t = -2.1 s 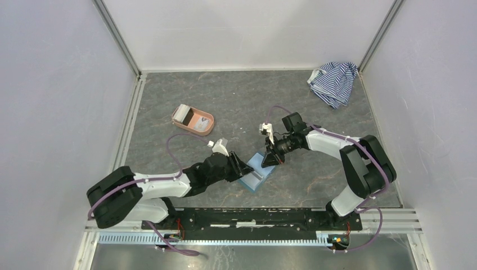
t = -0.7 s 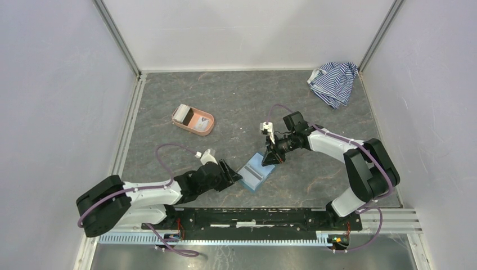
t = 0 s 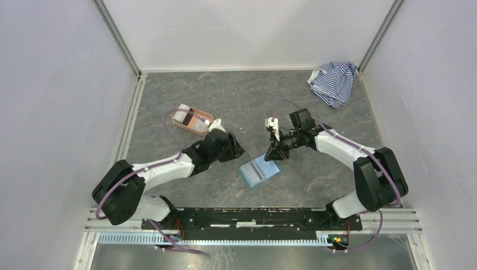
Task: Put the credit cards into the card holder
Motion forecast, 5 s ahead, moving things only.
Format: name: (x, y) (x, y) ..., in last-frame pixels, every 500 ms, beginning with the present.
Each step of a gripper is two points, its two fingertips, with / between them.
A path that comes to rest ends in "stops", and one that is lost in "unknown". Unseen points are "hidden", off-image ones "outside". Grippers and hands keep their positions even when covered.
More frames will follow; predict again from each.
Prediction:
robot's left gripper: (234, 153)/(243, 150) (200, 99)/(220, 104) (180, 105)/(197, 112) (172, 107)/(189, 113) (172, 110)/(188, 116) (173, 111)/(188, 116) (174, 111)/(188, 116) (173, 111)/(185, 115) stops

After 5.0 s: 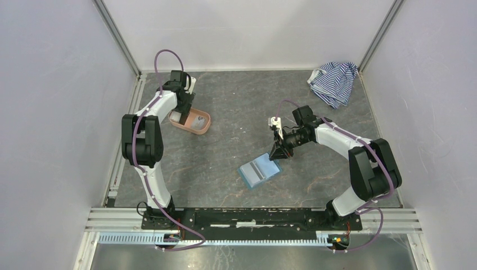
black credit card: (184, 116) (183, 116) (183, 116) (186, 115) (189, 114) (193, 113) (225, 128) (246, 145) (256, 148) (264, 149) (265, 149)
robot's left gripper: (173, 110)/(183, 113) (174, 109)/(182, 112) (177, 110)/(181, 111) (181, 111)/(181, 111) (183, 111)/(183, 111) (193, 110)/(193, 110) (224, 126)/(224, 126) (245, 143)/(245, 143) (255, 145)/(255, 145) (262, 146)/(262, 146) (264, 146)/(264, 146)
robot's right gripper: (270, 158)/(270, 157) (270, 159)/(270, 157) (270, 158)/(270, 157) (270, 158)/(270, 156) (270, 158)/(270, 157) (270, 158)/(270, 157) (271, 152)/(271, 150) (273, 151)/(273, 147) (272, 154)/(270, 143) (269, 156)/(267, 149) (267, 154)/(267, 151)

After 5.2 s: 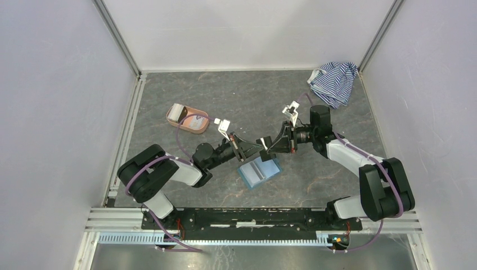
black credit card: (265, 148) (265, 150) (262, 155) (262, 161) (262, 163) (262, 164) (262, 163) (262, 164) (262, 165) (264, 164) (266, 163)
robot's left gripper: (264, 146)/(264, 146) (258, 143)/(263, 145) (236, 139)/(248, 142) (236, 158)/(243, 158) (245, 166)/(248, 166) (248, 172)/(250, 172) stops
robot's right gripper: (267, 151)/(267, 151) (266, 152)/(266, 152) (264, 157)/(264, 157) (263, 164)/(263, 164) (264, 165)/(264, 165) (264, 166)/(264, 166) (263, 165)/(263, 165) (263, 166)/(263, 166) (264, 167)/(264, 167) (264, 169)/(264, 169) (267, 165)/(267, 165)

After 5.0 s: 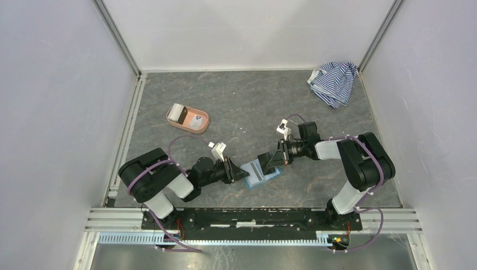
robot's left gripper: (247, 173)/(249, 173) (248, 174)/(250, 174) (247, 174)/(249, 174) (247, 174)/(249, 174) (247, 174)/(249, 174) (247, 174)/(249, 174) (249, 174)/(250, 174) (250, 171)/(252, 171) (253, 156)/(256, 156) (256, 157)/(258, 157) (256, 162)/(258, 162)

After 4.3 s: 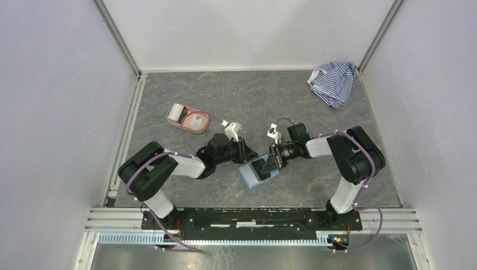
robot's left gripper: (255, 154)/(258, 155) (256, 160)/(258, 160) (256, 162)/(258, 162) (256, 162)/(258, 163) (256, 162)/(258, 162) (255, 163)/(257, 163) (255, 164)/(256, 164) (254, 165)/(256, 165) (254, 160)/(257, 161) (255, 154)/(259, 155) (257, 159)/(260, 160)

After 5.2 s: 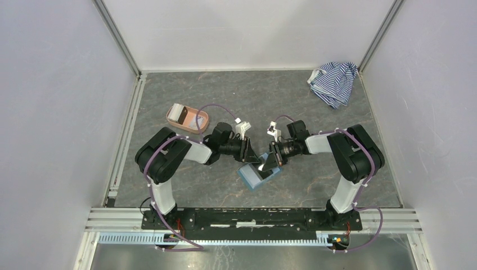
robot's left gripper: (258, 160)/(260, 161) (259, 162)/(260, 162) (258, 162)/(259, 162) (258, 162)/(259, 163) (256, 155)/(258, 156) (250, 161)/(252, 162) (250, 179)/(255, 178) (247, 180)/(254, 177) (247, 180)/(252, 177) (248, 177)/(252, 175) (246, 173)/(251, 170)

